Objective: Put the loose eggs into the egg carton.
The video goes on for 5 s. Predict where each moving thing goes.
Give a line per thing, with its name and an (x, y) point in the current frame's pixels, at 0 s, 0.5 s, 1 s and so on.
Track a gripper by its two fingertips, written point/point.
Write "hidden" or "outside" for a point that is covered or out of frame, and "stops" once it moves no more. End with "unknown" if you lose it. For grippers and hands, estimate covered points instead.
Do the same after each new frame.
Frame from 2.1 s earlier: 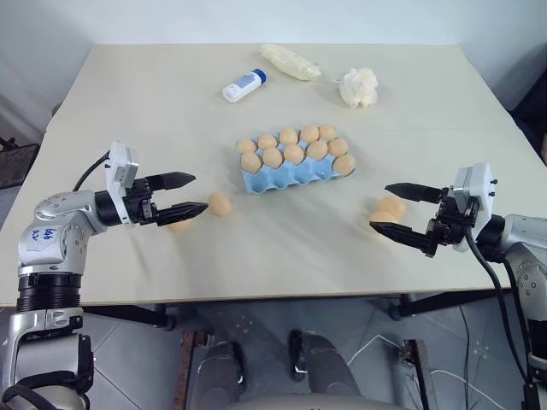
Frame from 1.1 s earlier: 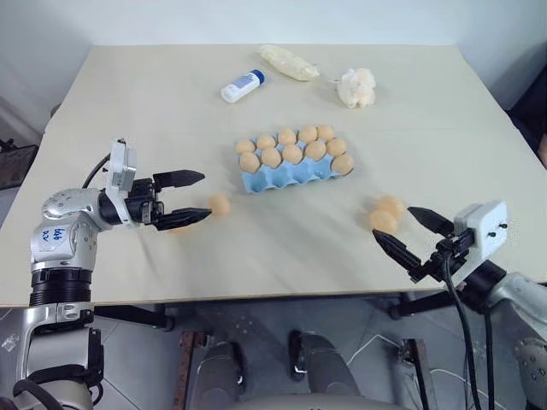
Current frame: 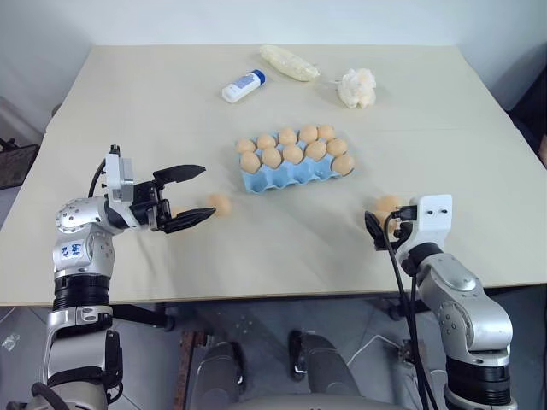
brown egg: (384, 222) (385, 228) (387, 227) (370, 199) (348, 161) (330, 156) (319, 166) stops
brown egg: (390, 207) (386, 207) (387, 207) hidden hidden (380, 206) (376, 206) (382, 207) (386, 208) (386, 207) (392, 204)
left gripper: (206, 168)/(216, 209) (204, 173)/(216, 212) (203, 171)/(215, 210) (201, 170)/(214, 208) (199, 168)/(213, 206) (193, 167)/(209, 206) (187, 165)/(205, 204) (187, 163)/(204, 202) stops
right gripper: (403, 208)/(366, 211) (402, 214)/(362, 219) (397, 215)/(370, 220) (377, 186)/(349, 193) (352, 146)/(324, 156) (342, 135)/(314, 148) (344, 134)/(313, 153) (393, 180)/(361, 203) (435, 219)/(402, 241) (420, 205)/(388, 219) (401, 191)/(375, 197)

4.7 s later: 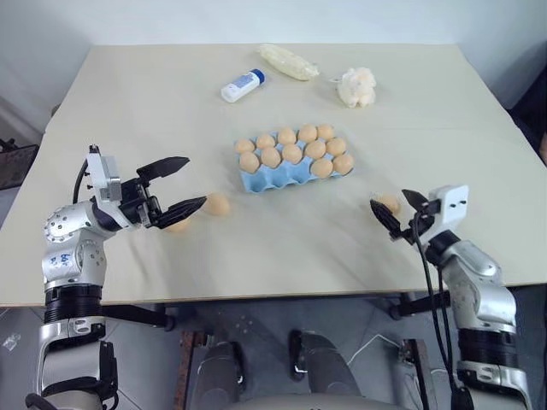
brown egg: (386, 206) (396, 203) (344, 176) (298, 154) (290, 168) (289, 172) (291, 172) (293, 172) (294, 172) (297, 172) (300, 172)
brown egg: (177, 221) (177, 221) (174, 223) (170, 224) (167, 225) (167, 225) (169, 223) (171, 222) (171, 221) (170, 219) (169, 208)
left gripper: (190, 159)/(207, 197) (186, 163)/(205, 201) (182, 165)/(202, 202) (178, 167)/(199, 204) (173, 166)/(196, 202) (146, 173)/(174, 203) (121, 185)/(154, 212) (117, 177)/(156, 204) (129, 171)/(168, 191) (151, 190)/(180, 205) (166, 196)/(188, 207)
right gripper: (402, 190)/(370, 200) (401, 192)/(378, 196) (350, 165)/(326, 171) (303, 143)/(279, 151) (298, 136)/(270, 152) (340, 179)/(320, 207) (366, 210)/(355, 245) (368, 206)/(358, 241) (364, 200)/(352, 234) (365, 202)/(353, 236) (367, 204)/(354, 237)

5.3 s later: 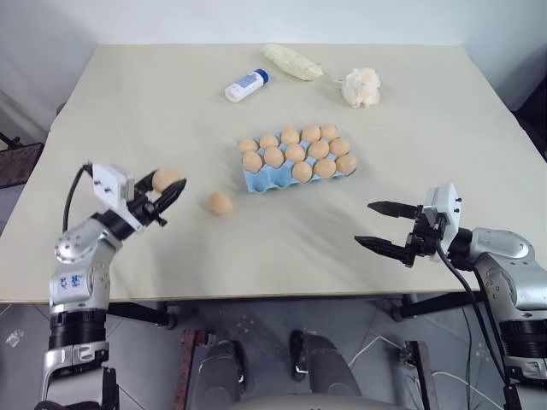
brown egg: (168, 181) (249, 149) (280, 158) (280, 174) stops
brown egg: (220, 203) (220, 203) (220, 203) (220, 203) (219, 202) (219, 203) (221, 203) (222, 203) (218, 200) (229, 173) (247, 168)
left gripper: (161, 171)/(186, 179) (244, 138)/(267, 154) (279, 145)/(299, 162) (280, 139)/(301, 166) (232, 108)/(257, 137) (174, 174)/(199, 201) (163, 198)/(189, 226) (201, 191)/(225, 216) (226, 185)/(243, 203) (240, 158)/(255, 175) (253, 138)/(272, 159)
right gripper: (368, 205)/(355, 237) (373, 203)/(358, 235) (384, 202)/(367, 234) (394, 186)/(373, 220) (390, 178)/(372, 216) (384, 186)/(373, 224) (386, 194)/(378, 230) (387, 198)/(378, 232) (390, 203)/(379, 237) (393, 204)/(381, 237) (398, 205)/(384, 238)

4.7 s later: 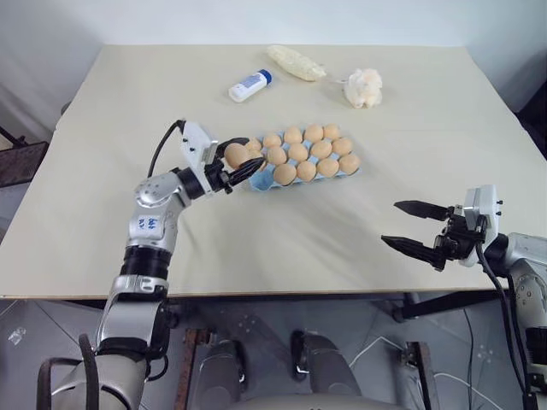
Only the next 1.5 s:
brown egg: (237, 156) (254, 176) (257, 179) (259, 179)
left gripper: (250, 139)/(264, 159) (256, 136)/(277, 160) (252, 129)/(273, 156) (210, 170)/(226, 200)
right gripper: (394, 203)/(381, 237) (400, 207)/(385, 239) (401, 199)/(386, 232) (388, 186)/(379, 220)

